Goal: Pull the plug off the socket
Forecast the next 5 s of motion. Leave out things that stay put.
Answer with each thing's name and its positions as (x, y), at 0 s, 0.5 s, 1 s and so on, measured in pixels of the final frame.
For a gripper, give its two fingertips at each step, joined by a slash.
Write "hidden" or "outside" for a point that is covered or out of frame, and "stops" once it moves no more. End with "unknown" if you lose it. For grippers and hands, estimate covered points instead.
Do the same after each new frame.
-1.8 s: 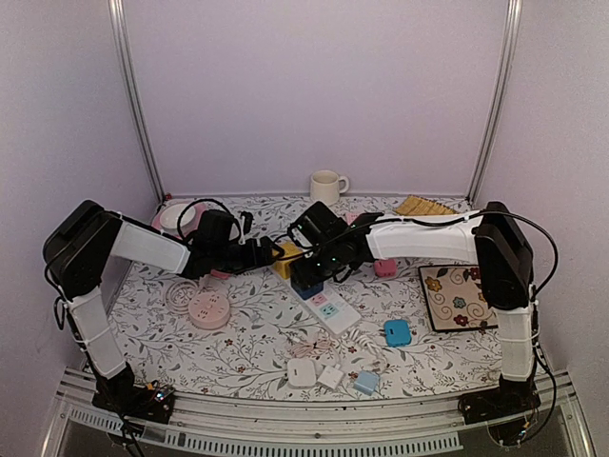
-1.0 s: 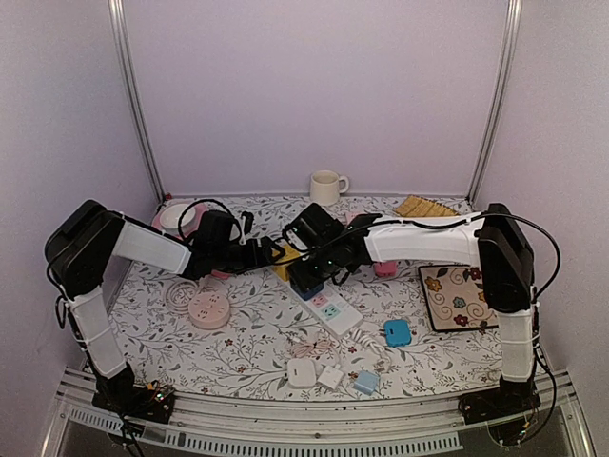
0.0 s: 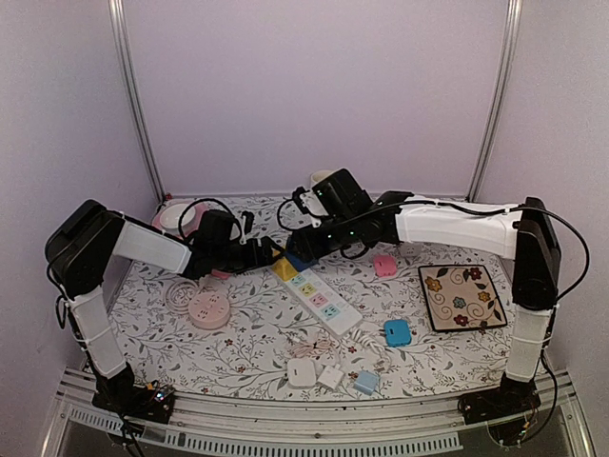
dark blue cube plug: (302, 254) (341, 246) (346, 246) (349, 252) (351, 255) stops
robot's left gripper: (259, 261)/(282, 254) (259, 257)/(285, 252) (255, 256)/(282, 251) (253, 253)/(280, 249) (253, 253)/(280, 249) (252, 255)/(279, 251) (248, 256)/(275, 252) (243, 256)/(267, 248) (243, 258)/(267, 249) (241, 266)/(263, 255) (246, 276)/(264, 263)
robot's right gripper: (291, 249)/(312, 241) (336, 237)/(353, 240) (340, 237)/(353, 245) (343, 244)/(357, 254) (346, 245)/(365, 257) (357, 247)/(381, 257) (329, 241)/(359, 241) (282, 250)/(313, 241) (275, 262)/(298, 252) (277, 260)/(296, 251) (270, 239)/(290, 233)

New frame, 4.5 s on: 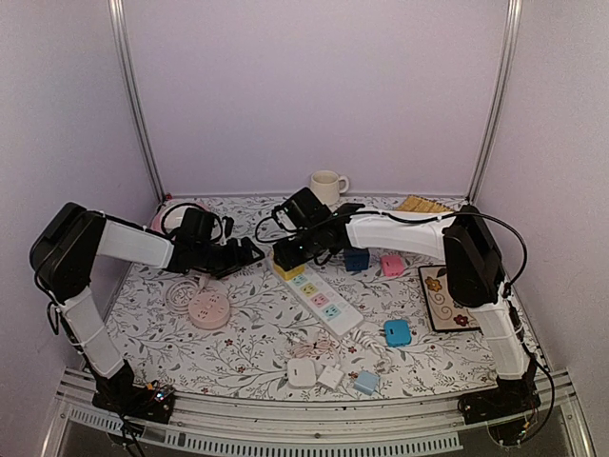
yellow cube plug: (288, 262) (282, 251) (272, 237) (269, 232) (269, 229) (271, 225) (286, 227) (320, 258) (342, 278) (355, 284) (366, 288)
white power strip with colored sockets: (316, 295) (307, 288) (294, 280) (287, 274) (283, 270) (276, 268) (272, 263) (275, 256) (278, 257) (279, 260) (280, 262)
white rounded adapter: (302, 372) (302, 372) (302, 372) (302, 372) (301, 372) (296, 372) (290, 371) (285, 370) (282, 370) stops
small white charger: (331, 377) (331, 377) (331, 377) (328, 378) (326, 380) (320, 379) (314, 375) (310, 372) stops
thin pink coiled cable: (310, 348) (310, 348) (310, 348) (306, 348) (300, 349) (291, 349) (284, 343) (276, 346) (270, 352) (266, 356) (264, 358)
robot's left gripper: (241, 266)/(263, 255) (246, 276)/(264, 263) (263, 270)/(279, 259) (266, 266)/(279, 256) (270, 262)/(275, 258) (268, 262)/(274, 257) (260, 257)/(266, 252) (263, 248)/(269, 242) (271, 247)/(276, 242) (273, 248)/(278, 242) (263, 256)/(277, 248)
robot's right gripper: (277, 260)/(296, 251) (270, 239)/(290, 233) (262, 232)/(283, 229) (260, 226)/(280, 225) (260, 224)/(280, 224) (266, 222)/(286, 221) (275, 219)/(294, 218) (316, 250)/(335, 253) (341, 274)/(358, 280) (355, 277)/(370, 285) (361, 280)/(379, 290)

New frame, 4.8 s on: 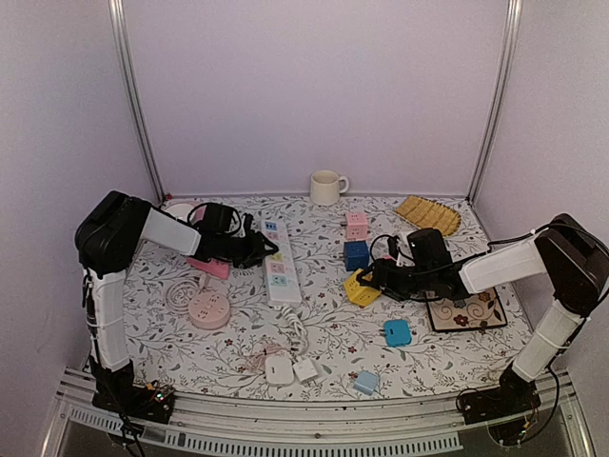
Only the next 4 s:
yellow cube plug: (363, 288) (371, 288) (377, 288) stops
robot's left gripper: (266, 256)/(276, 249) (260, 254)/(279, 243) (252, 245)/(274, 234) (231, 228)/(256, 220) (203, 224)/(230, 217) (170, 234)/(200, 232) (139, 233)/(172, 231) (124, 245)/(157, 240) (132, 237)/(164, 234)
robot's right gripper: (358, 278)/(374, 287) (364, 278)/(386, 289) (370, 277)/(398, 286) (378, 263)/(408, 270) (398, 242)/(431, 248) (466, 227)/(497, 239) (469, 231)/(500, 238) (466, 234)/(496, 236) (465, 232)/(496, 234)

